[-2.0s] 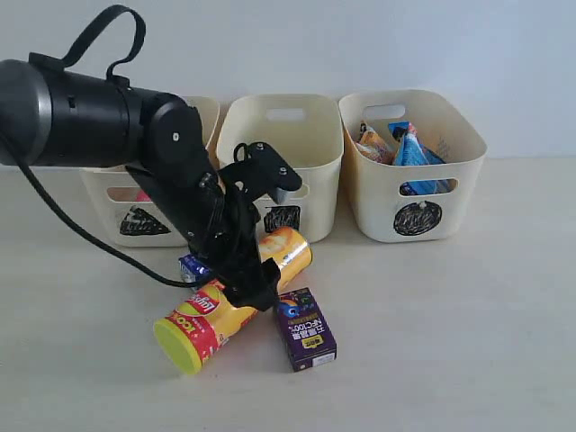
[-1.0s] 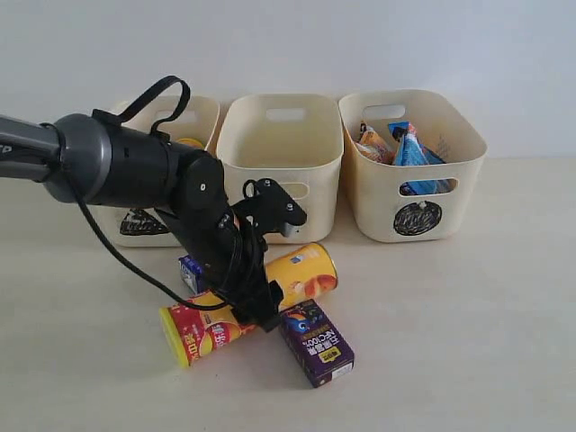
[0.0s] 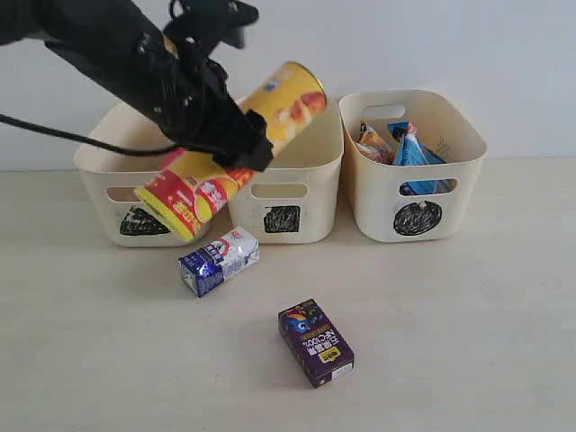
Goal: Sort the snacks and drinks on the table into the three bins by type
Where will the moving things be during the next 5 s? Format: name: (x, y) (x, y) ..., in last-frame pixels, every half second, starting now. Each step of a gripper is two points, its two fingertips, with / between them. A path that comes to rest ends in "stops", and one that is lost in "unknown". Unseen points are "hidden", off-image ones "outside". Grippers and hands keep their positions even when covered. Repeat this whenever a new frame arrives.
yellow chip can: (232, 151) (166, 77) (145, 77) (152, 94) (161, 143) (166, 169) stops
robot's left gripper: (220, 134)/(263, 161) (149, 64)/(197, 79) (132, 72)/(176, 81) (141, 91)/(182, 100) (136, 93)/(188, 102) (140, 94)/(144, 95) (158, 152)/(160, 154) (207, 222)/(209, 224) (200, 226)/(230, 262) (209, 239)/(241, 280) (218, 254)/(237, 277)

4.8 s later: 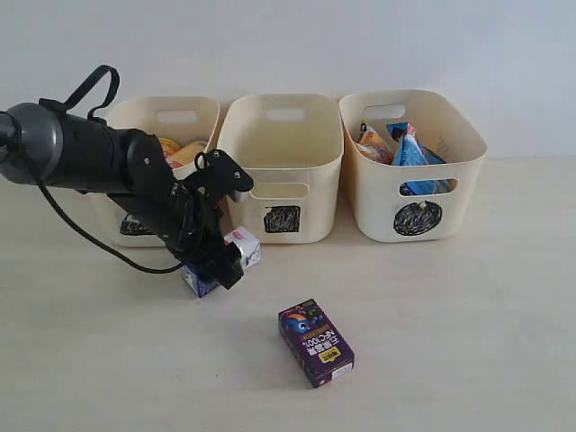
blue and white milk carton: (220, 261) (226, 263) (221, 263) (228, 251) (275, 172) (295, 77) (293, 104) (287, 160) (283, 202) hidden hidden
robot's left gripper: (214, 246)/(240, 279) (219, 256)/(237, 277) (208, 251)/(226, 273) (220, 241)/(229, 268) (262, 163)/(274, 189) (277, 68)/(299, 87) (281, 97)/(303, 112) (274, 77)/(313, 104) (242, 127)/(244, 129) (261, 203)/(261, 207) (322, 264)/(299, 301)

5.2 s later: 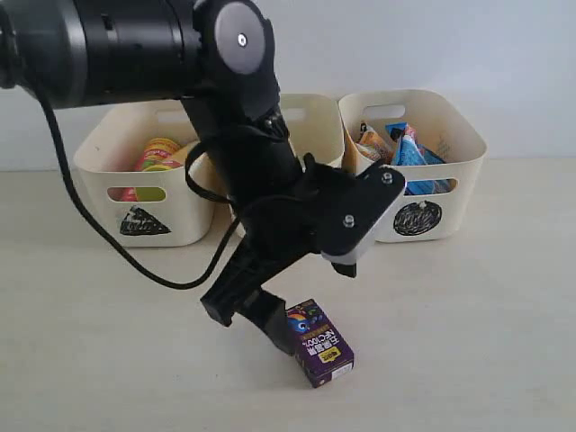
purple juice carton: (316, 343) (316, 343) (316, 343) (316, 343) (310, 342) (320, 243) (334, 120) (306, 95) (284, 164) (284, 183) (284, 195)
robot's left gripper: (347, 278)/(291, 346) (350, 313)/(294, 376) (342, 324)/(290, 382) (344, 336)/(295, 392) (327, 349)/(301, 378) (341, 245)/(337, 283) (341, 104)/(357, 139) (298, 78)/(320, 104) (283, 87)/(317, 123) (283, 110)/(289, 118) (226, 131)/(228, 133)

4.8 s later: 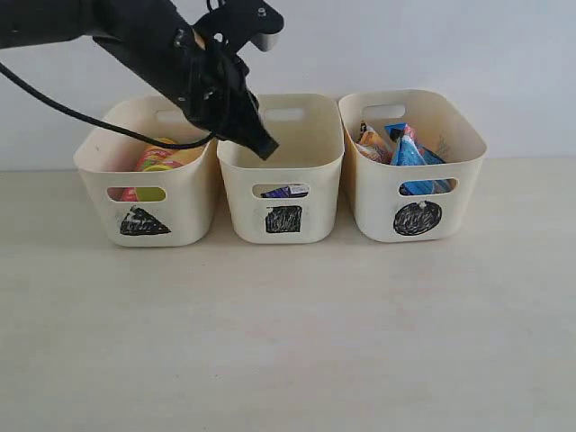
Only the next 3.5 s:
robot's left gripper: (257, 132)/(259, 135) (175, 125)/(178, 127) (103, 162)/(106, 164) (65, 191)/(69, 193) outside outside outside outside

